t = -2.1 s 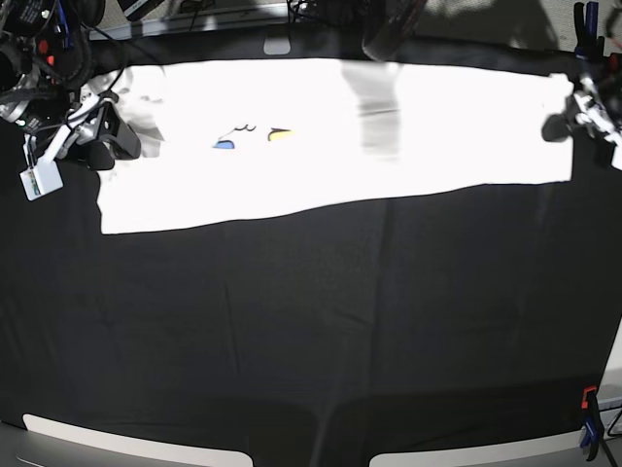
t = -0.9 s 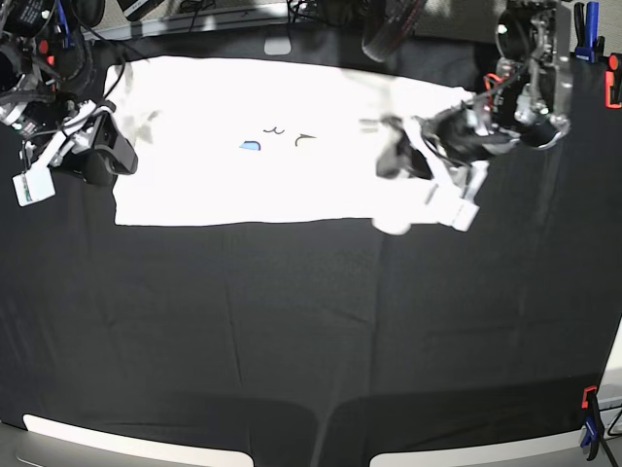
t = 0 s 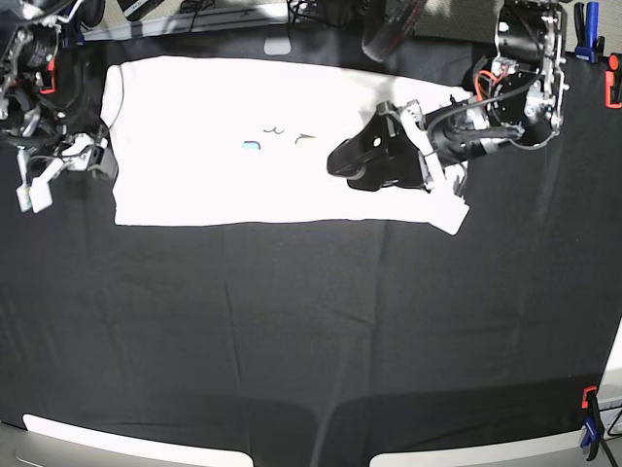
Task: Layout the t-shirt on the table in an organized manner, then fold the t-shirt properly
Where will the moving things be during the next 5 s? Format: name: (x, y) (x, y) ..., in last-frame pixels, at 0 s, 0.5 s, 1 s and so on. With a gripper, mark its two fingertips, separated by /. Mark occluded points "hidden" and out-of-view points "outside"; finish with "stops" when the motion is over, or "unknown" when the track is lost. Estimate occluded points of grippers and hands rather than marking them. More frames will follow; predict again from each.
white t-shirt: (284, 145) (284, 145) (286, 145) (270, 154) (252, 172) (286, 170) (301, 170) stops
robot's left gripper: (351, 177)/(334, 163) (351, 177)/(334, 163) (351, 176)/(334, 162) (350, 169)/(334, 155) (355, 167)/(337, 153) (372, 155)/(354, 140) (481, 207)/(458, 194) stops
robot's right gripper: (110, 180)/(86, 182) (132, 165)/(115, 162) (164, 156)/(151, 157) (119, 182)/(118, 182) (160, 217)/(158, 218) (269, 191)/(266, 192) (323, 186)/(318, 190) (420, 167)/(399, 189) (244, 253)/(215, 265) (240, 197)/(216, 208) (402, 116)/(385, 141)

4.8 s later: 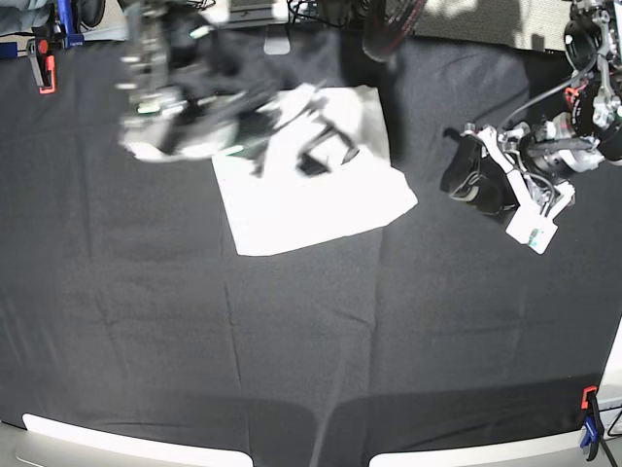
white t-shirt: (303, 167) (303, 167) (303, 167) (304, 166) (306, 159) (306, 159) (306, 159) (307, 155) (307, 155) (301, 166) (312, 173)
robot's left gripper: (481, 207)/(458, 194) (481, 207)/(458, 194) (481, 207)/(458, 194) (487, 207)/(464, 194) (506, 207)/(482, 195) (455, 206)/(432, 188) (331, 108)/(313, 87) (316, 103)/(298, 89) (326, 134)/(307, 120) (338, 160)/(321, 148) (373, 221)/(355, 206)
robot's right gripper: (356, 151)/(336, 172) (410, 117)/(394, 147) (242, 222)/(213, 238) (312, 179)/(286, 197) (402, 114)/(382, 140) (285, 275)/(258, 288) (282, 289)/(260, 296) (297, 251)/(277, 260) (292, 248)/(272, 257) (261, 244)/(241, 252) (257, 215)/(238, 224)

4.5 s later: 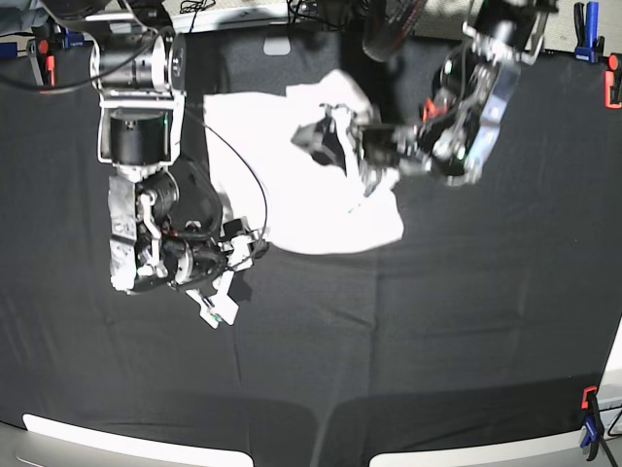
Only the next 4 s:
white t-shirt: (301, 166) (312, 173) (322, 179) (330, 184) stops
robot's left gripper: (338, 160)/(321, 148) (373, 221)/(355, 206) (378, 240)/(360, 225) (342, 263)/(324, 248) (383, 241)/(362, 222) (509, 148)/(485, 136) (533, 23)/(510, 12) outside outside
robot's right gripper: (261, 244)/(241, 252) (257, 215)/(238, 224) (267, 145)/(247, 156) (272, 135)/(250, 148) (198, 174)/(172, 184) (194, 75)/(168, 87) outside outside outside

